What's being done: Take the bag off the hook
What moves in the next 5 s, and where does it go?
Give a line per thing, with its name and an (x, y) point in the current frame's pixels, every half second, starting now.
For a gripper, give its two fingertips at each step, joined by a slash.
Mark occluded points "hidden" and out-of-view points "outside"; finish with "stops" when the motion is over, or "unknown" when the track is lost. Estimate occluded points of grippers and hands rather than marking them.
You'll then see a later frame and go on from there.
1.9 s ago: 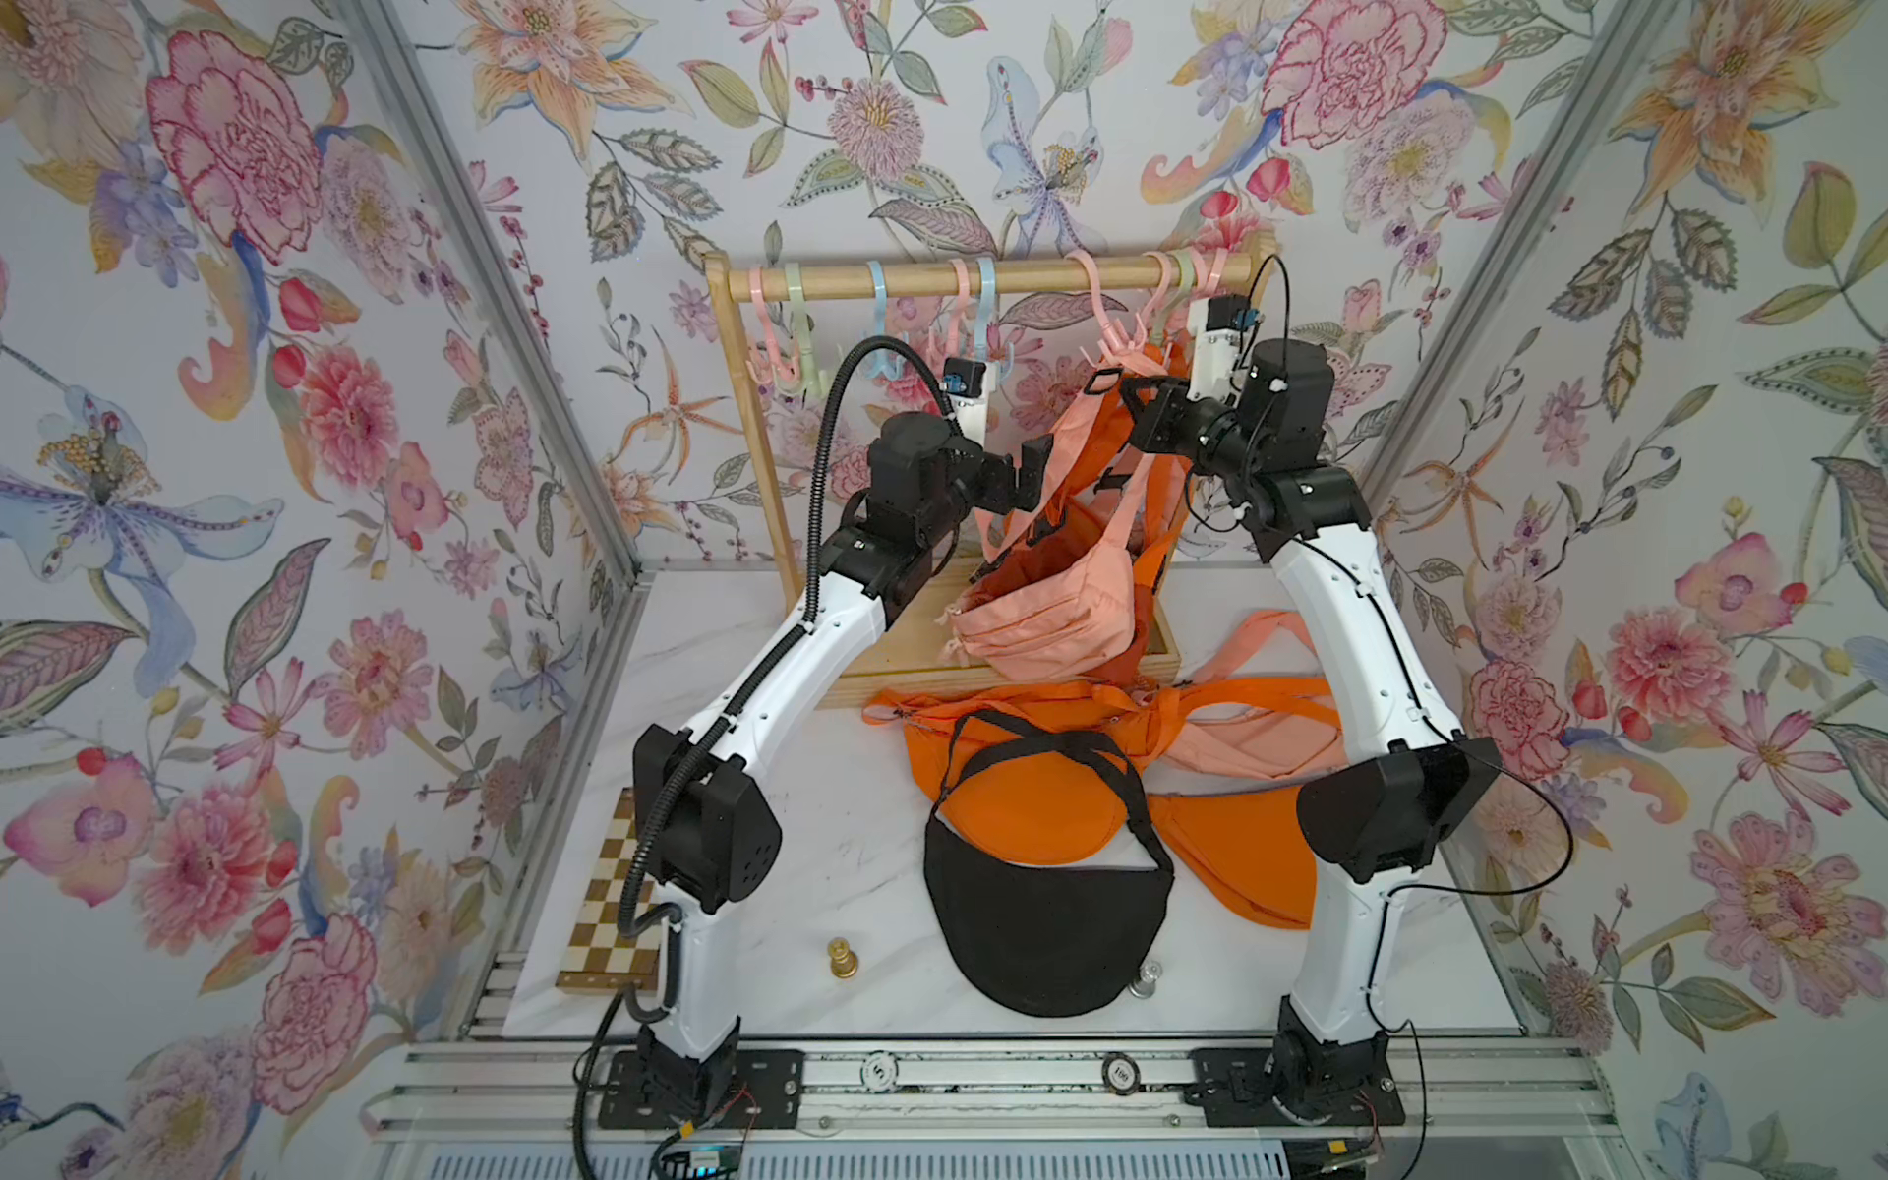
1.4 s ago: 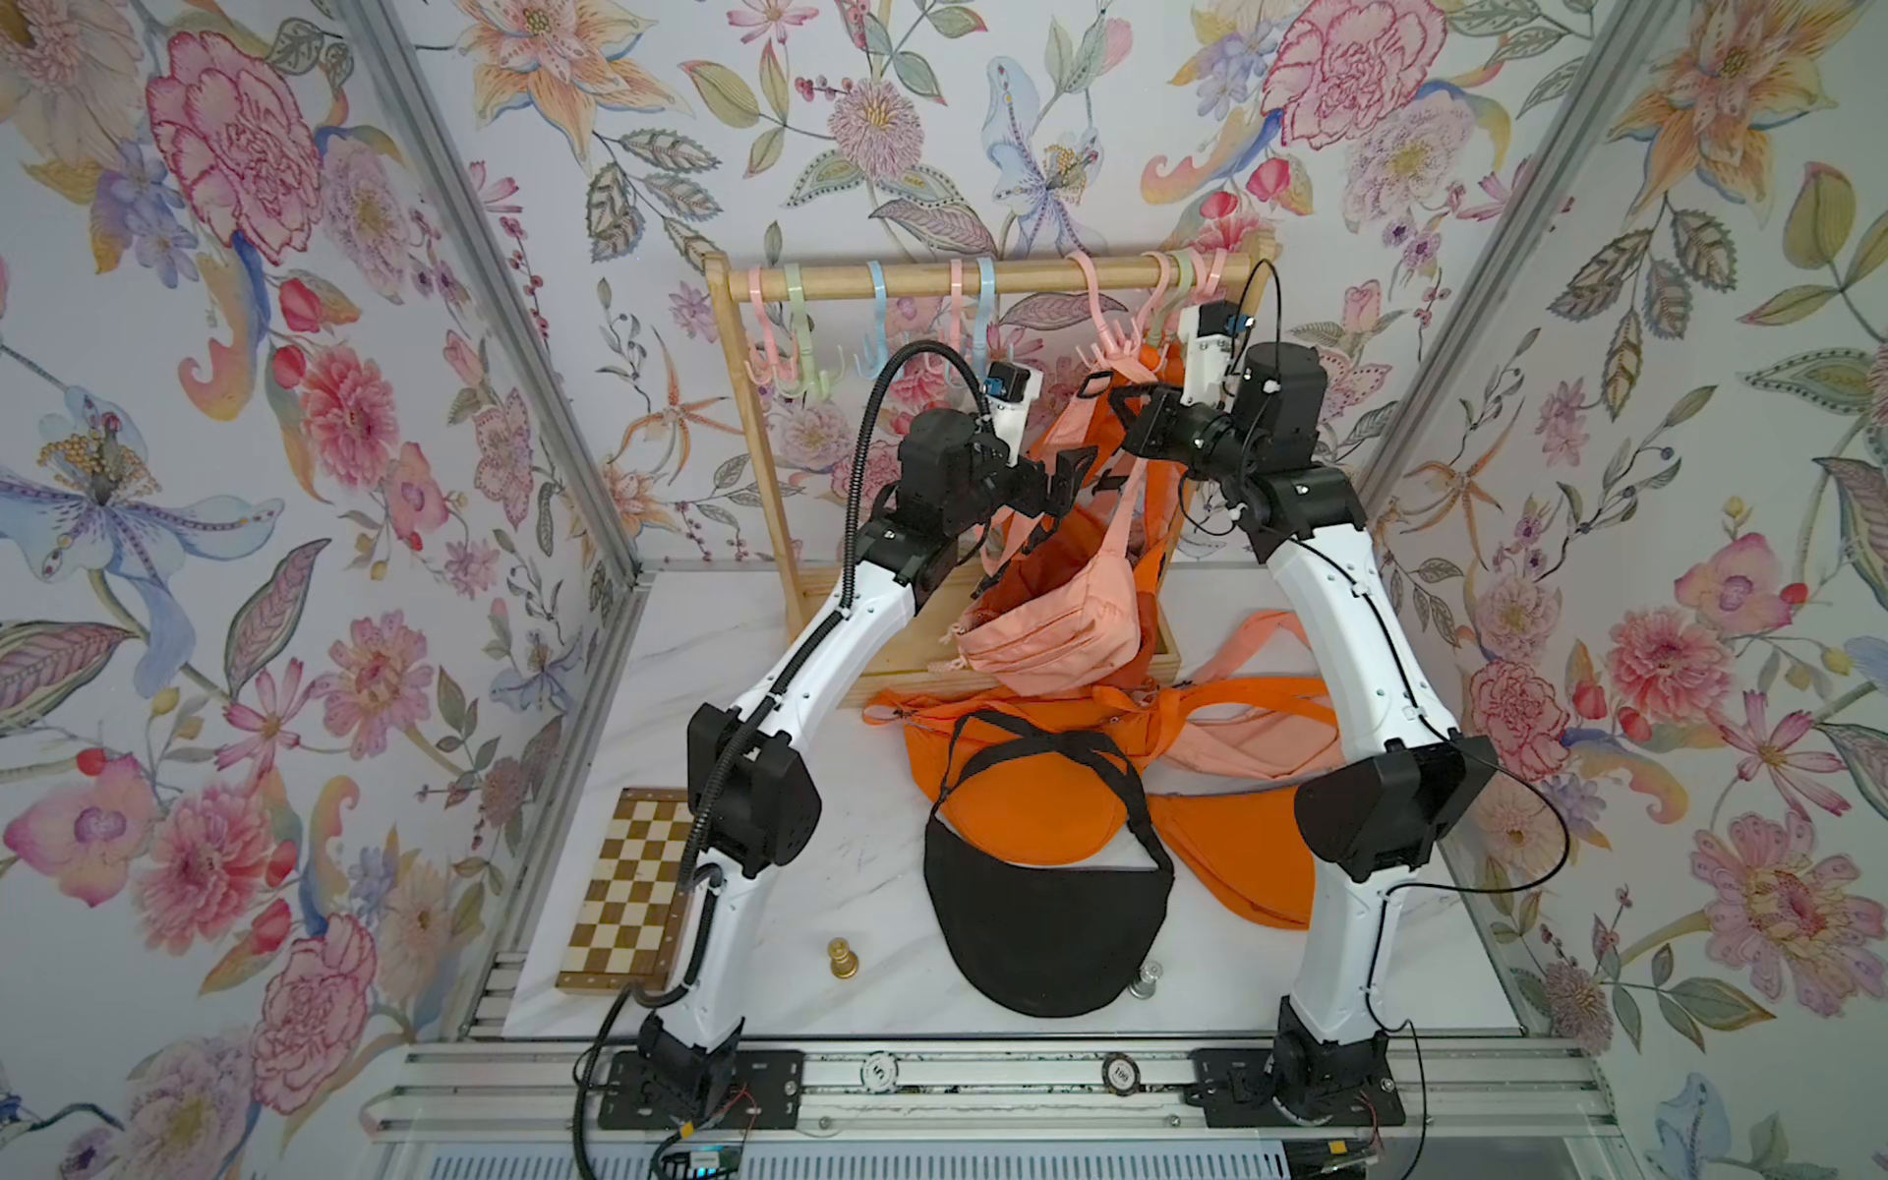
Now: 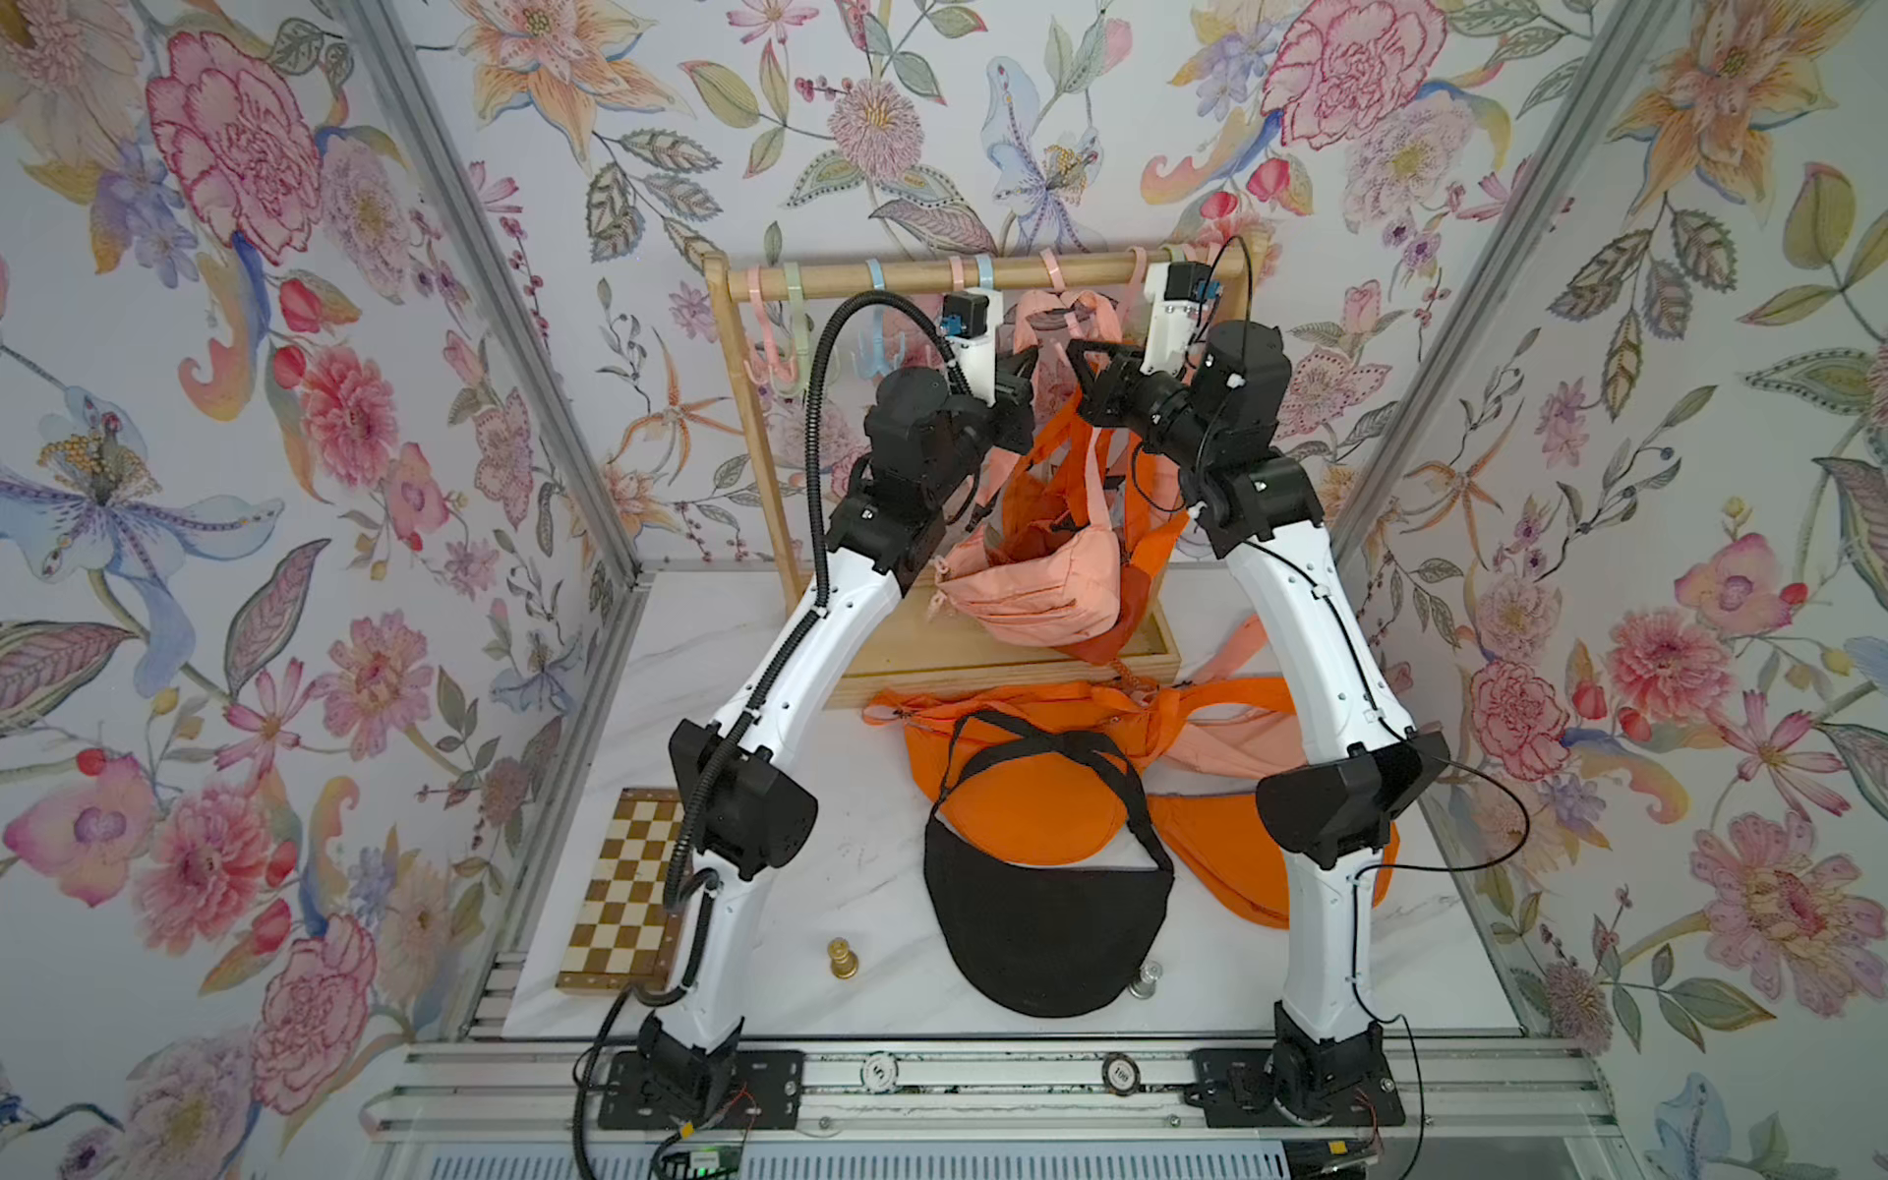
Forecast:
pink waist bag: (1044, 572) (1018, 584) (938, 637) (901, 706) (864, 775) (846, 795) (841, 782) (840, 774) (841, 761) stops
robot's left gripper: (1035, 351)/(1037, 352) (1002, 358)/(1003, 358) (839, 398)/(840, 398) (795, 529)/(796, 529) (757, 546)/(758, 546) (793, 575)/(794, 575) (771, 546)/(772, 546) (773, 541)/(774, 541) (767, 512)/(768, 512) (777, 497)/(778, 497) (781, 543)/(782, 543)
robot's right gripper: (1070, 346)/(1071, 346) (1028, 362)/(1029, 362) (955, 463)/(956, 463) (881, 637)/(882, 636) (855, 653)/(856, 653) (864, 681)/(865, 681) (862, 631)/(863, 631) (859, 634)/(859, 634) (866, 601)/(867, 600) (875, 588)/(876, 588) (880, 625)/(881, 625)

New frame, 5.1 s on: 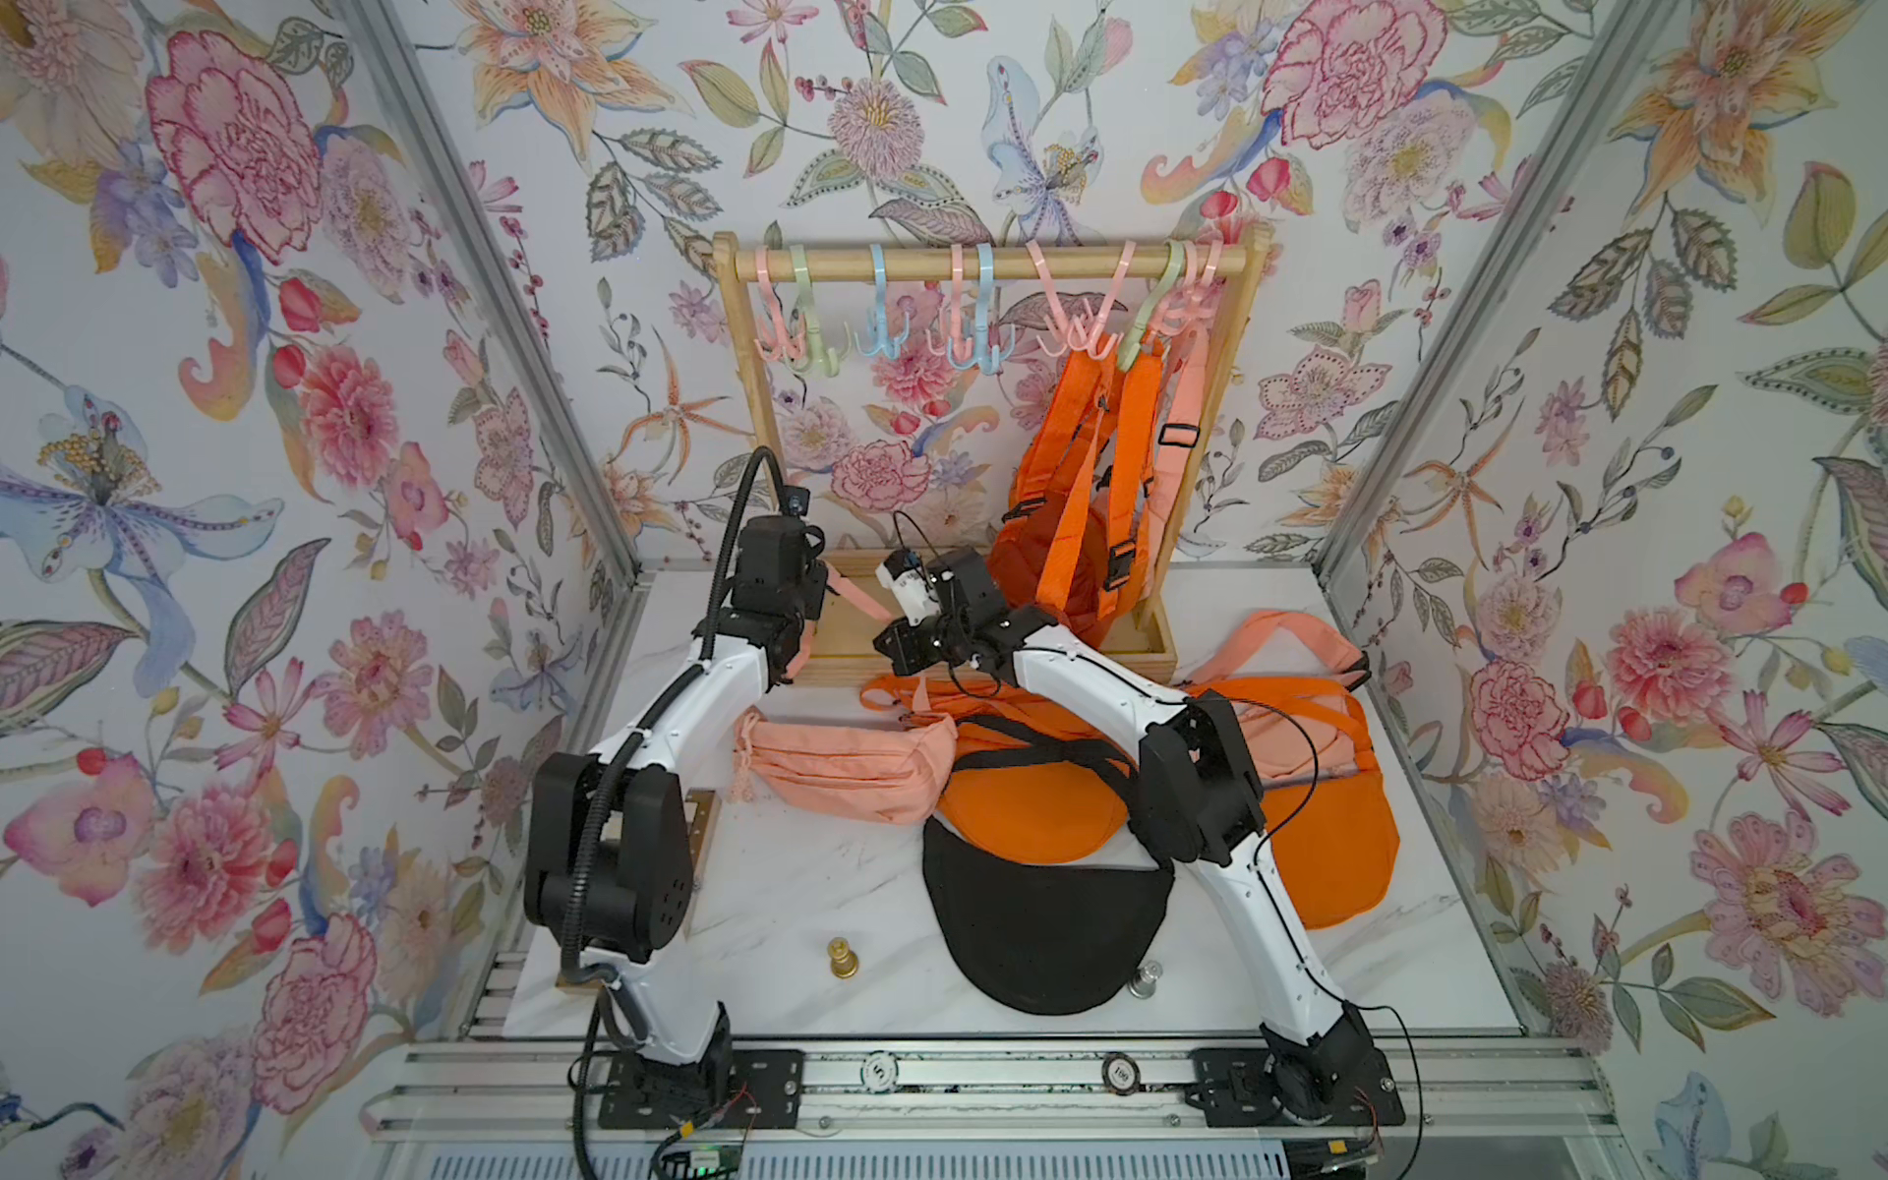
robot's left gripper: (780, 560)/(781, 560) (768, 640)/(771, 640) (694, 639)/(747, 624) (677, 644)/(752, 617) (743, 655)/(815, 639) (900, 520)/(973, 528) (943, 491)/(1016, 504) (978, 416)/(1045, 431) (1032, 354)/(1066, 360) (1000, 358)/(1022, 358) (948, 391)/(972, 388)
robot's right gripper: (877, 644)/(878, 644) (887, 692)/(891, 689) (903, 702)/(931, 687) (918, 649)/(954, 633) (1054, 487)/(1062, 487) (1098, 400)/(1135, 403) (1126, 422)/(1157, 428) (1115, 380)/(1149, 384) (1084, 402)/(1100, 404) (1084, 358)/(1086, 358) (1130, 309)/(1132, 310)

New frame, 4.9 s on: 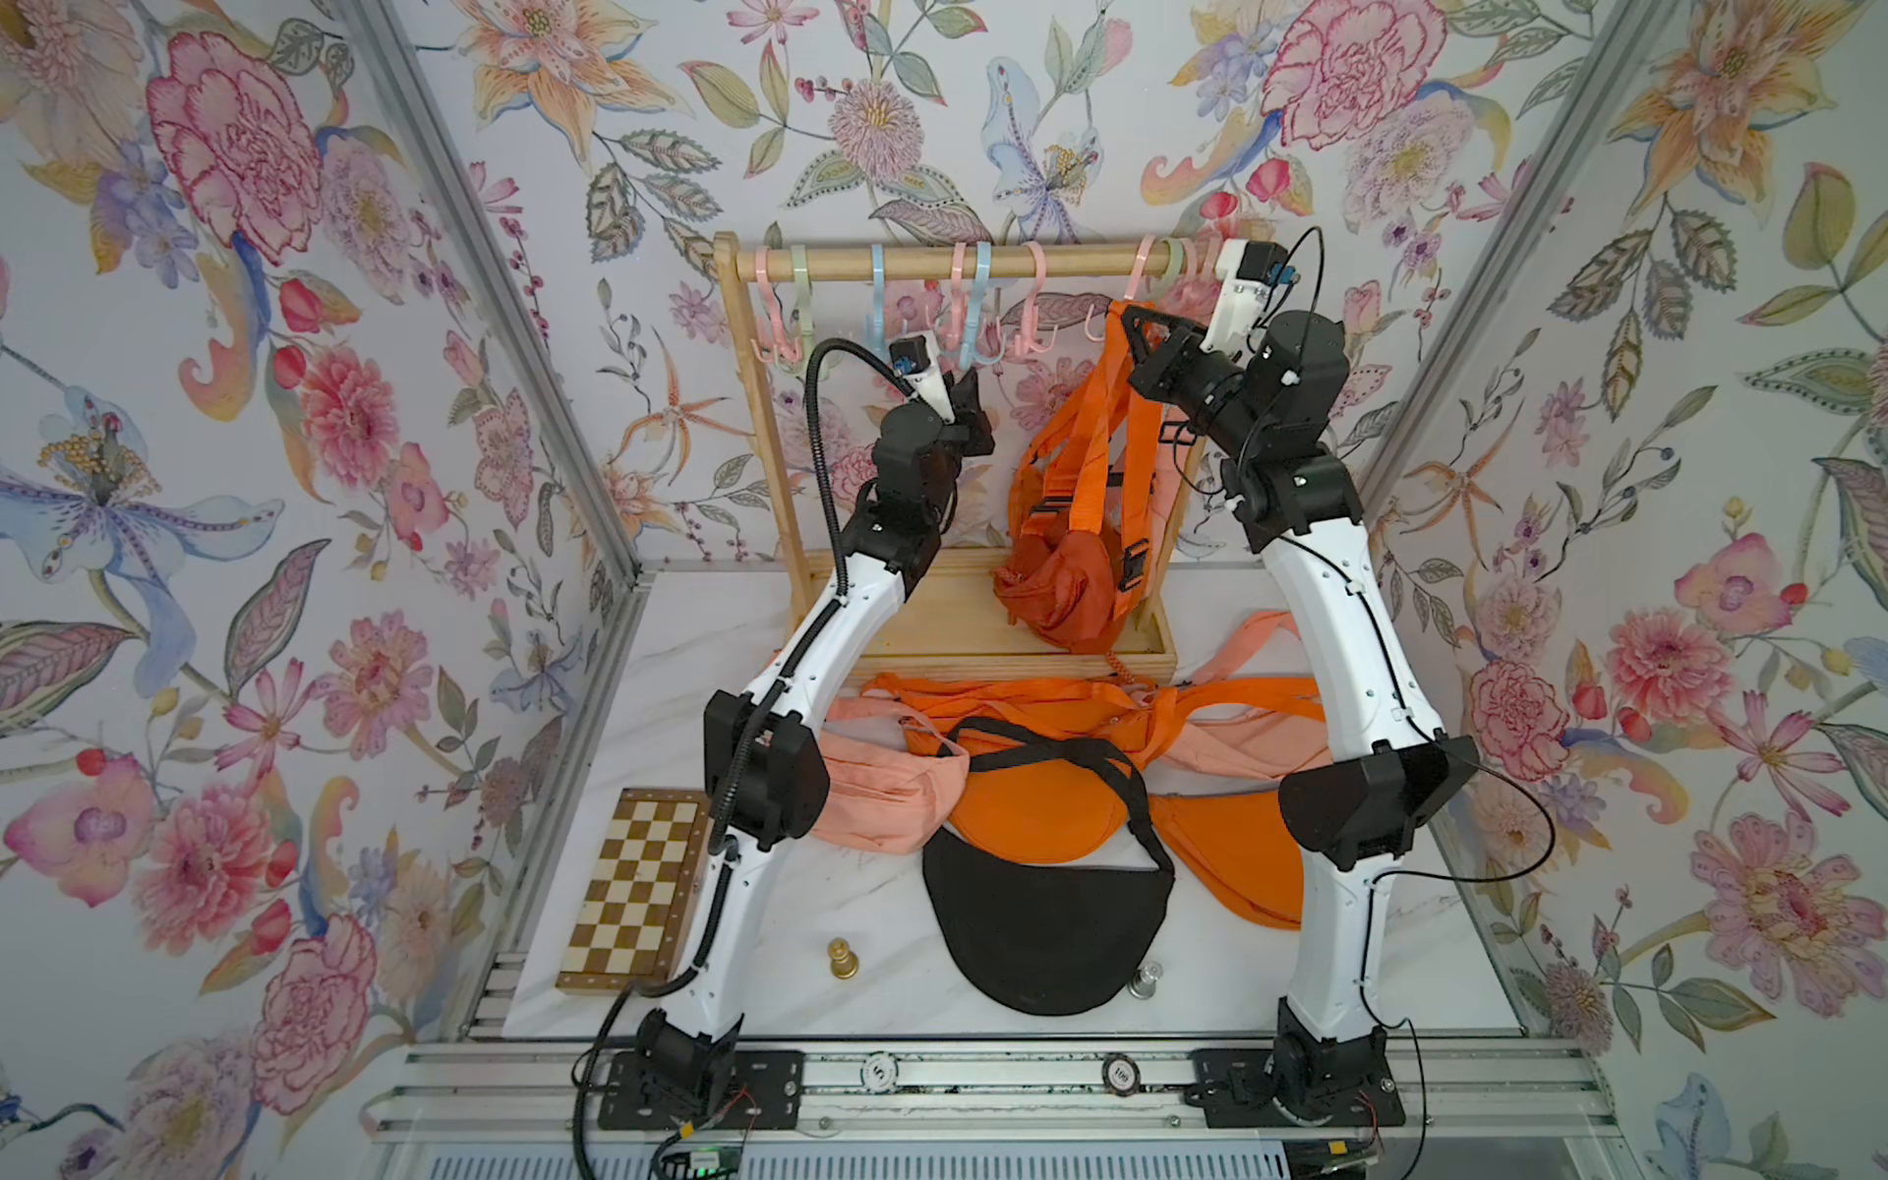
dark orange waist bag: (1065, 549) (1060, 546) (1053, 561) (1074, 545) (1081, 540) (1070, 541) (1020, 552) (1051, 550) (1036, 551) (1018, 559) (953, 556)
robot's left gripper: (953, 375)/(974, 371) (961, 463)/(1027, 464) (984, 393)/(1052, 405) (1015, 443)/(1078, 455) (1015, 472)/(1076, 482) (1011, 440)/(1077, 451) (988, 428)/(1061, 437) (988, 424)/(1061, 434) (1005, 375)/(1082, 393) (1031, 396)/(1032, 396) (936, 397)/(936, 397)
robot's right gripper: (1128, 311)/(1129, 312) (1107, 319)/(1108, 319) (1095, 404)/(1097, 405) (1166, 283)/(1167, 283) (1180, 326)/(1181, 326) (1164, 333)/(1165, 333) (1012, 368)/(1013, 368) (1102, 328)/(1103, 328) (1057, 341)/(1058, 341) (1026, 368)/(1035, 368) (1093, 413)/(1125, 414)

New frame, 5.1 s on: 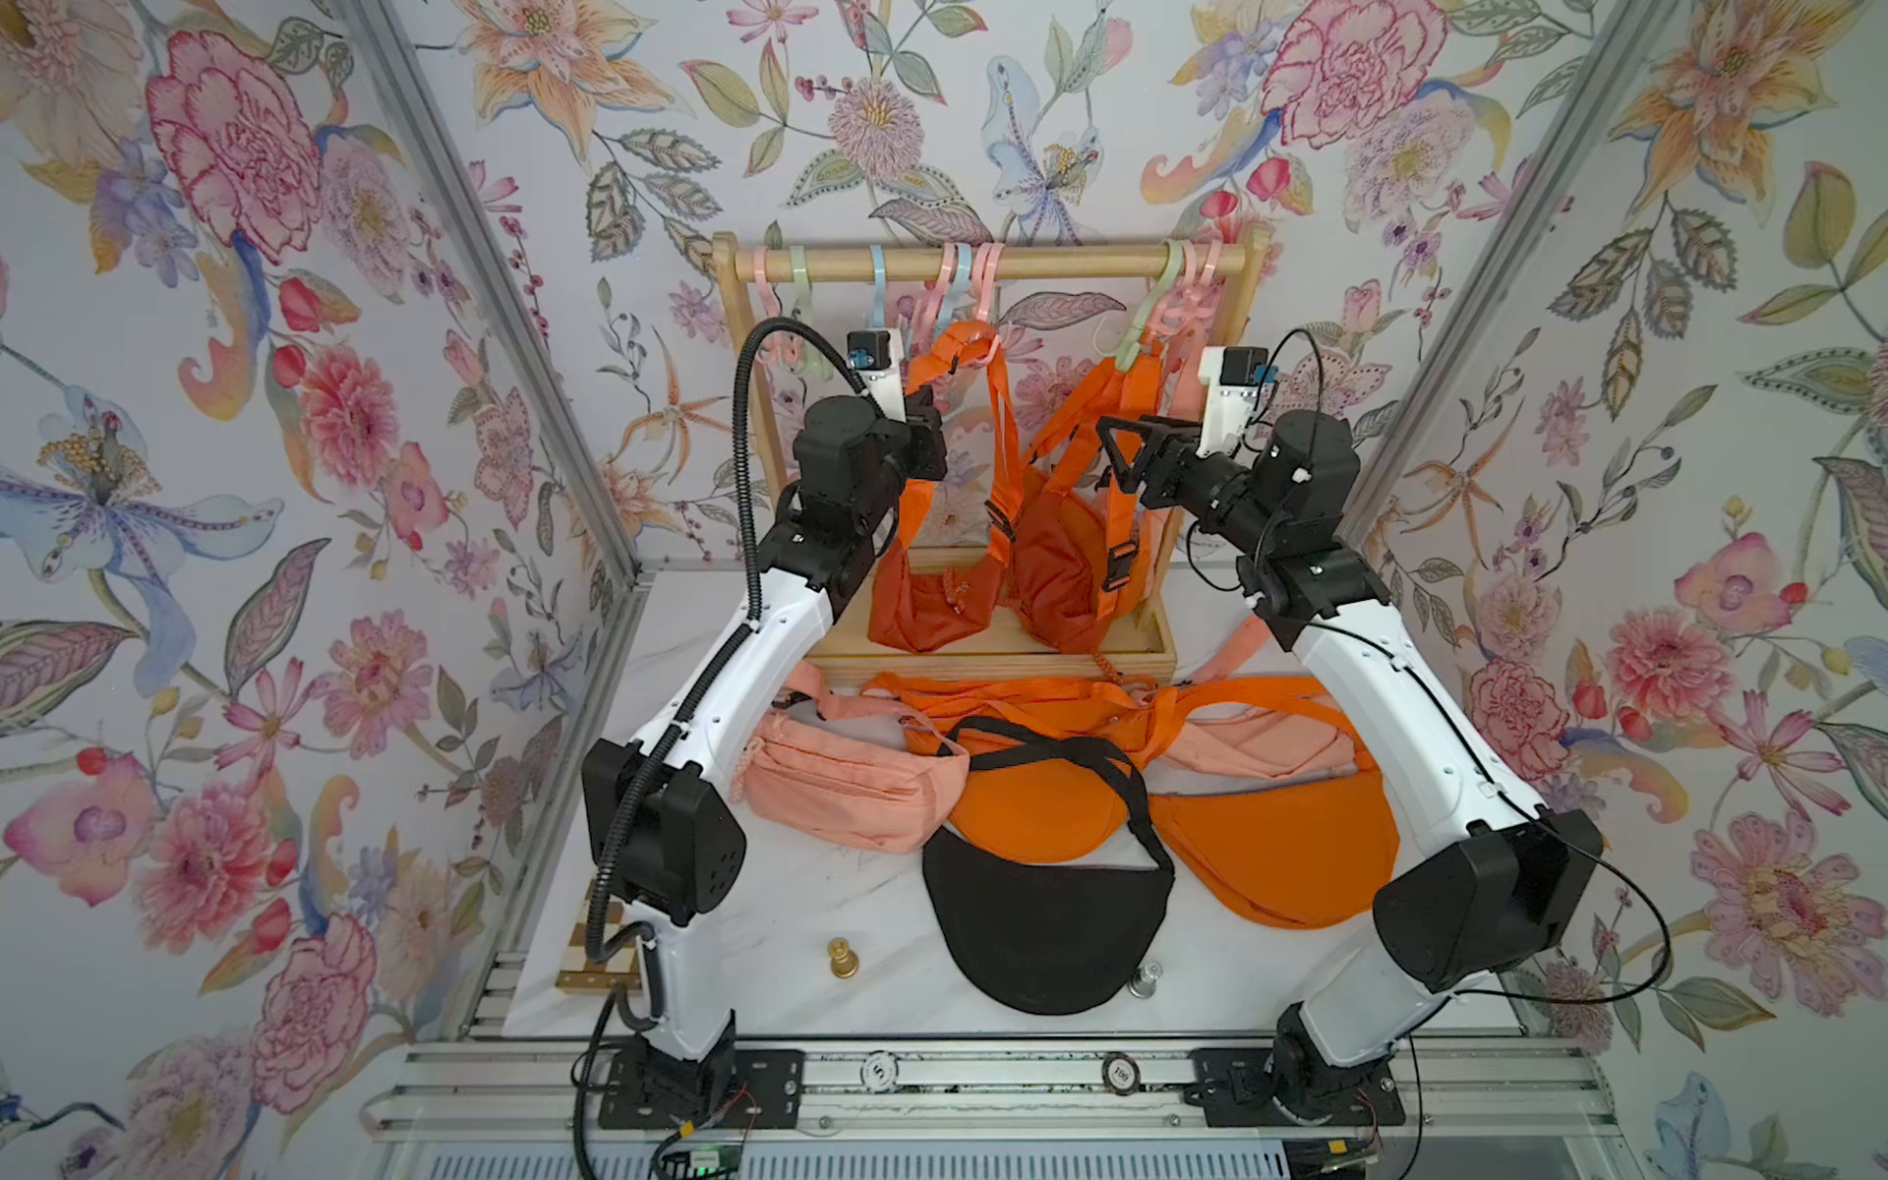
dark orange waist bag: (938, 555) (933, 561) (932, 566) (947, 555) (1021, 532) (1002, 558) (874, 680) (809, 734) (811, 743) (804, 793) (802, 802)
robot's left gripper: (931, 392)/(932, 392) (915, 387)/(916, 387) (922, 405)/(923, 405) (935, 401)/(936, 401) (1025, 366)/(1026, 366) (984, 407)/(985, 407) (744, 445)/(745, 445) (704, 521)/(705, 521) (690, 527)/(691, 526) (694, 617)/(695, 616) (726, 637)/(743, 630)
robot's right gripper: (1100, 423)/(1137, 422) (1037, 432)/(1073, 420) (955, 409)/(978, 400) (1004, 382)/(1005, 382) (1028, 327)/(1029, 327) (1088, 338)/(1089, 337) (983, 517)/(985, 516) (901, 635)/(902, 634) (903, 640)/(904, 639) (929, 650)/(930, 649) (912, 691)/(913, 690)

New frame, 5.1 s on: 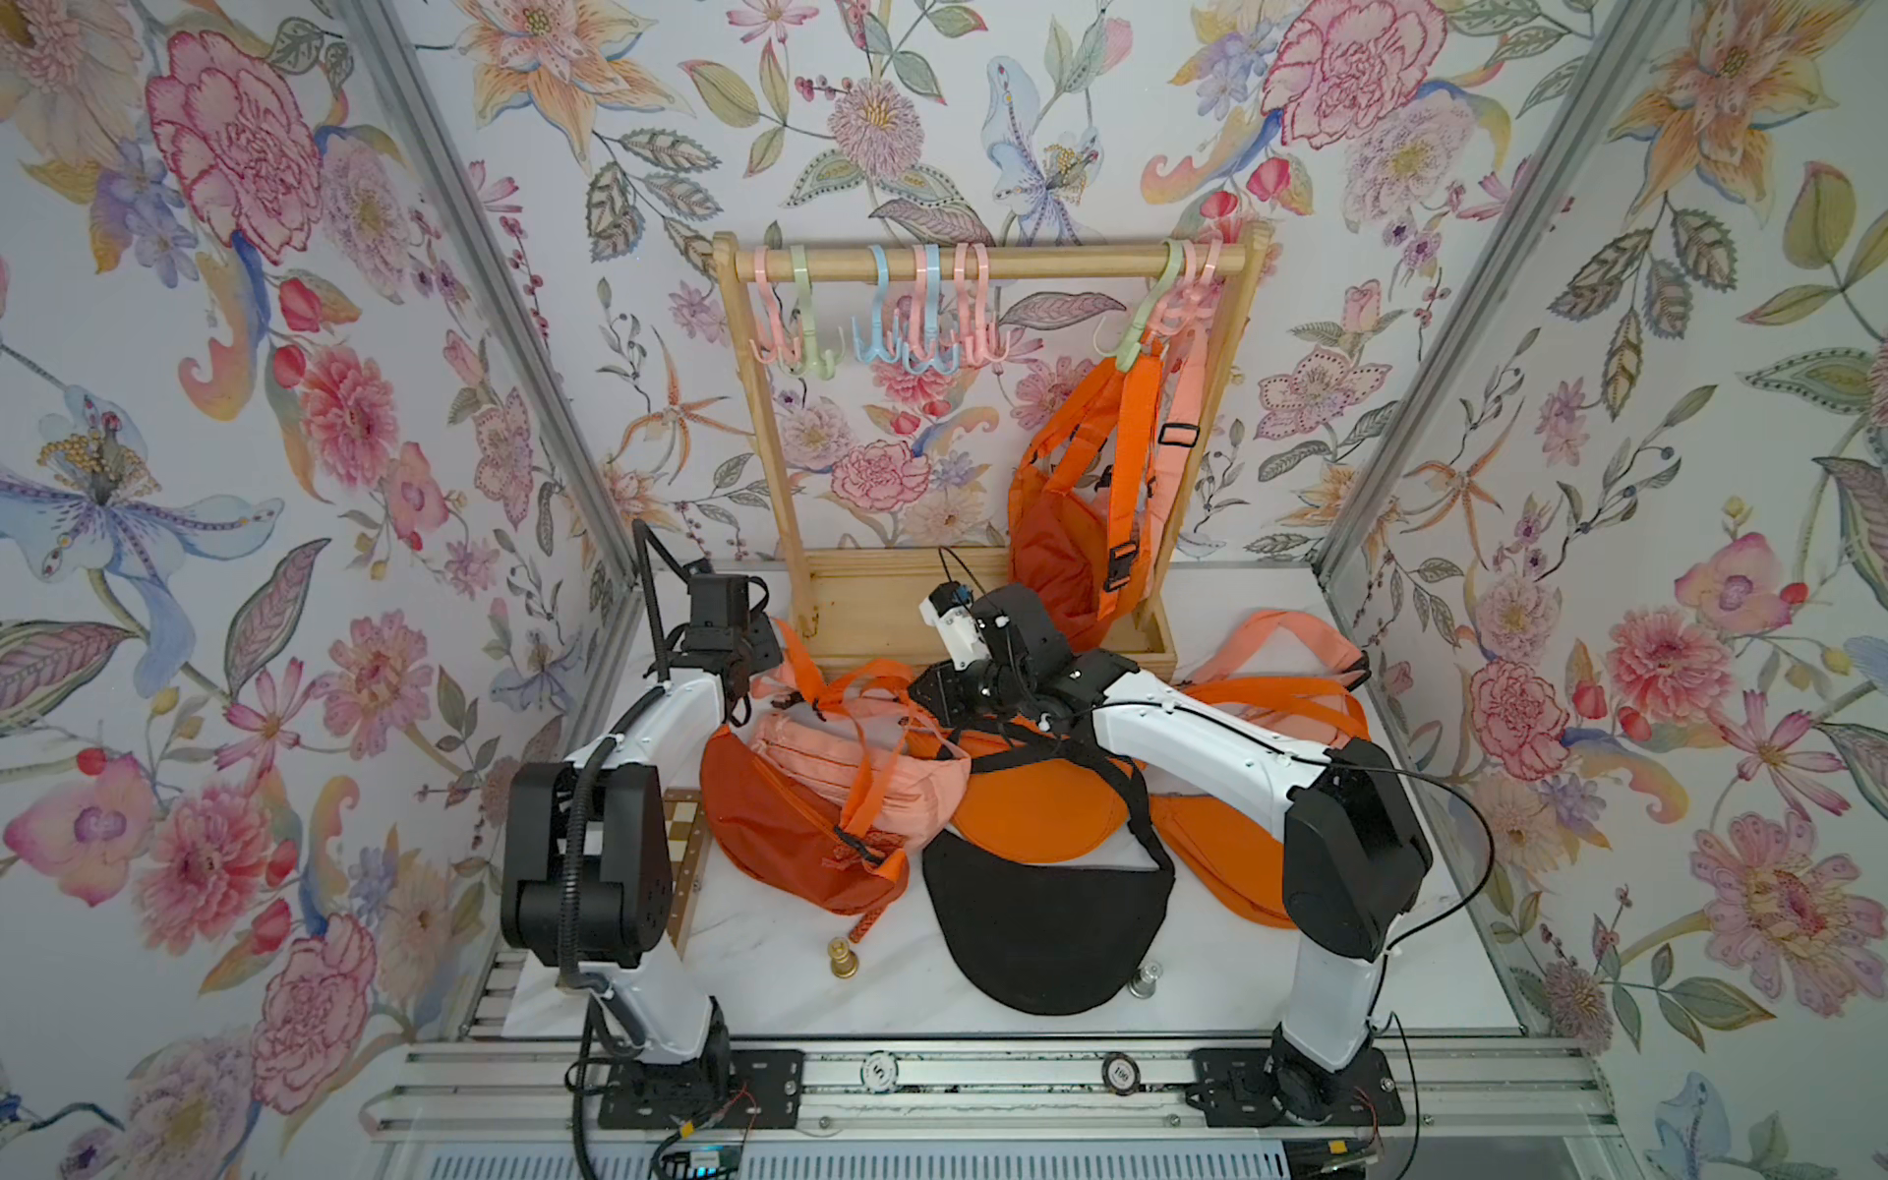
dark orange waist bag: (802, 802) (779, 758) (743, 779) (740, 770) (740, 770) (768, 764) (785, 776) (791, 786) stops
robot's left gripper: (718, 650)/(760, 634) (670, 549)/(752, 520) (741, 577)/(745, 576) (752, 536)/(753, 536) (751, 544)/(752, 544) (720, 544)/(722, 543) (726, 616)/(727, 615) (709, 666)/(784, 636) (743, 636)/(810, 605) (853, 556)/(923, 537) (991, 491)/(1062, 493)
robot's right gripper: (910, 691)/(921, 687) (1059, 483)/(1100, 481) (1005, 510)/(1034, 503) (822, 736)/(860, 691) (754, 708)/(789, 685) (823, 682)/(824, 682) (889, 698)/(890, 698) (903, 694)/(904, 694) (909, 729)/(942, 725) (996, 613)/(1021, 614) (1104, 425)/(1152, 427)

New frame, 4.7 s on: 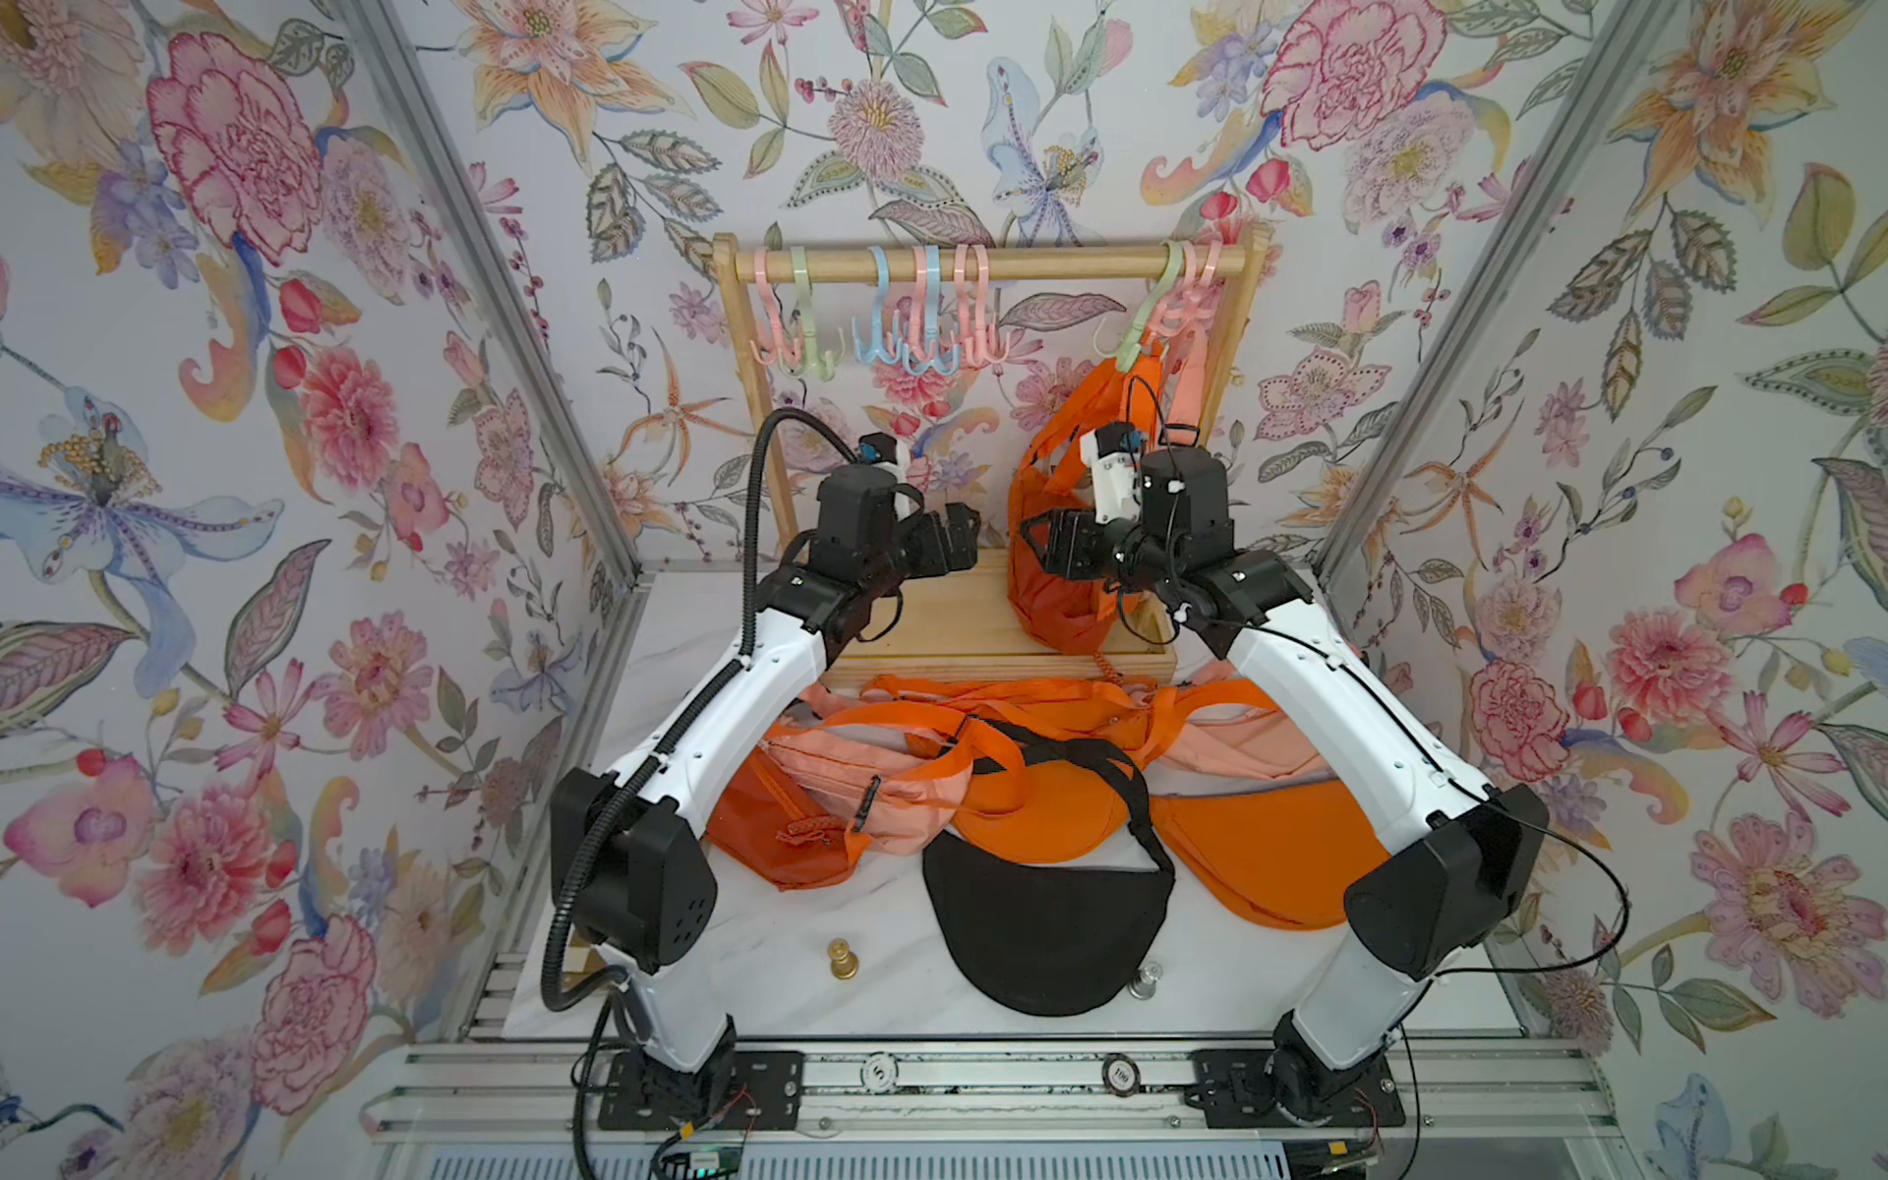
dark orange waist bag: (1074, 543) (1071, 548) (1043, 556) (1003, 552) (1023, 554) (1027, 555) (1027, 555) (1027, 555) (1027, 555) (1024, 552) (983, 535)
robot's left gripper: (910, 529)/(980, 518) (1015, 473)/(1086, 481) (1027, 479)/(1097, 492) (989, 468)/(1063, 480) (1003, 437)/(1077, 453) (1053, 442)/(1122, 462) (1022, 465)/(1092, 485) (1037, 428)/(1103, 445) (1078, 456)/(1079, 456) (1048, 382)/(1049, 382) (989, 369)/(990, 369)
robot's right gripper: (1024, 525)/(1063, 524) (1118, 424)/(1161, 427) (1057, 432)/(1066, 432) (999, 412)/(1044, 405) (1194, 332)/(1228, 340) (1157, 369)/(1177, 376) (1076, 397)/(1077, 397) (1111, 416)/(1112, 416) (1112, 420)/(1113, 420) (1059, 417)/(1071, 418) (1011, 410)/(1044, 400)

